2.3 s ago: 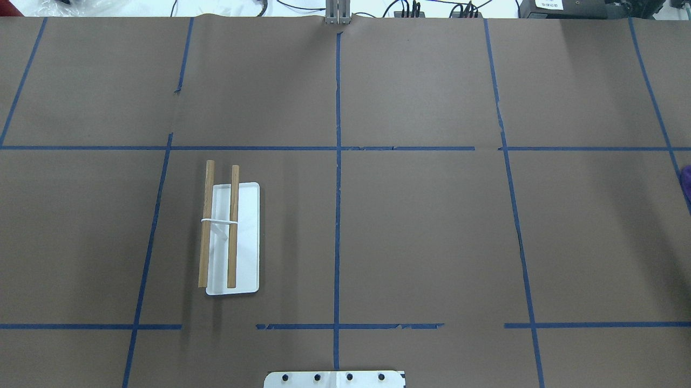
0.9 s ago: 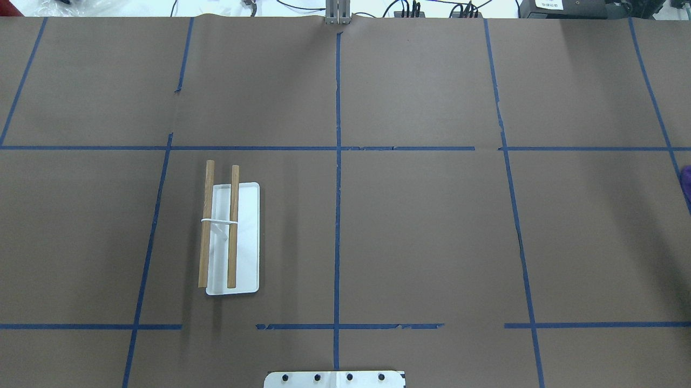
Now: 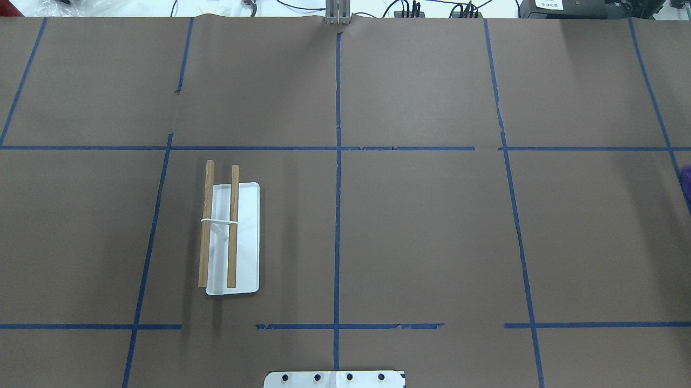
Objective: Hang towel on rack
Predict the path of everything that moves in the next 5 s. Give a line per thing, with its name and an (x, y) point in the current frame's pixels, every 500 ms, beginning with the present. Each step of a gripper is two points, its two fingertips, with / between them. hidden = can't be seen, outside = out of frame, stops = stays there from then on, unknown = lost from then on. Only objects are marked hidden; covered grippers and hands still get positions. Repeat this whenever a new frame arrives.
purple towel: (687, 181) (687, 181) (687, 181) (686, 174) (633, 173) (541, 178) (453, 190) (399, 211) (380, 217) (368, 219) (357, 217)
robot's left gripper: outside outside outside outside outside outside (8, 77)/(37, 58) (136, 89)/(171, 71) (226, 130)/(261, 105) (274, 149)/(305, 118) (319, 163)/(346, 132)
robot's right gripper: outside outside outside outside outside (645, 132)/(646, 132) (477, 155)/(478, 154) (410, 177)/(411, 176) (390, 181)/(391, 181) (373, 182)/(374, 182) (357, 181)/(358, 181)

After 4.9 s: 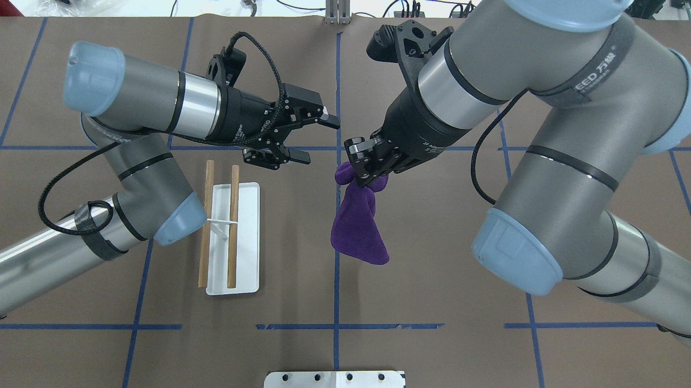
purple towel: (360, 219) (351, 213) (343, 212) (335, 212) (327, 212) (257, 222) (197, 219) (226, 223) (232, 224) stops
robot's left gripper: (309, 158)/(337, 126) (332, 171)/(358, 143) (346, 164)/(354, 156) (347, 162)/(348, 161) (300, 177)/(301, 176) (186, 188)/(187, 188) (97, 201)/(97, 200) (89, 201)/(93, 197) (54, 187)/(70, 171) outside/(23, 141) outside
robot's right gripper: (362, 182)/(363, 181) (352, 176)/(352, 176) (351, 174)/(351, 174) (353, 172)/(358, 171) (391, 179)/(431, 174) (411, 179)/(459, 175) (413, 177)/(461, 173) (417, 176)/(464, 173) (466, 161)/(513, 162) (551, 134)/(599, 135) (657, 137)/outside

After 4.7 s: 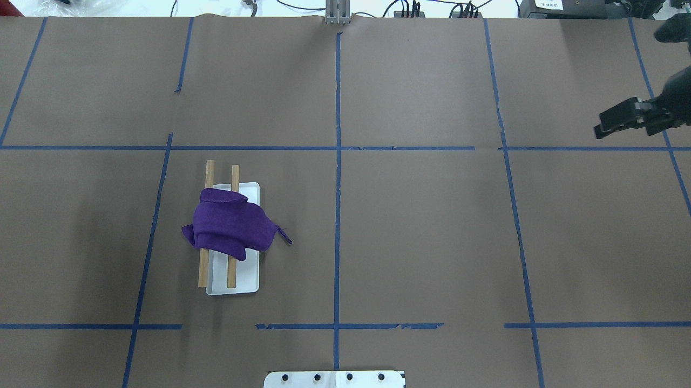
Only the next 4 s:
robot's right gripper: (596, 132)/(644, 129) outside outside outside outside outside stops

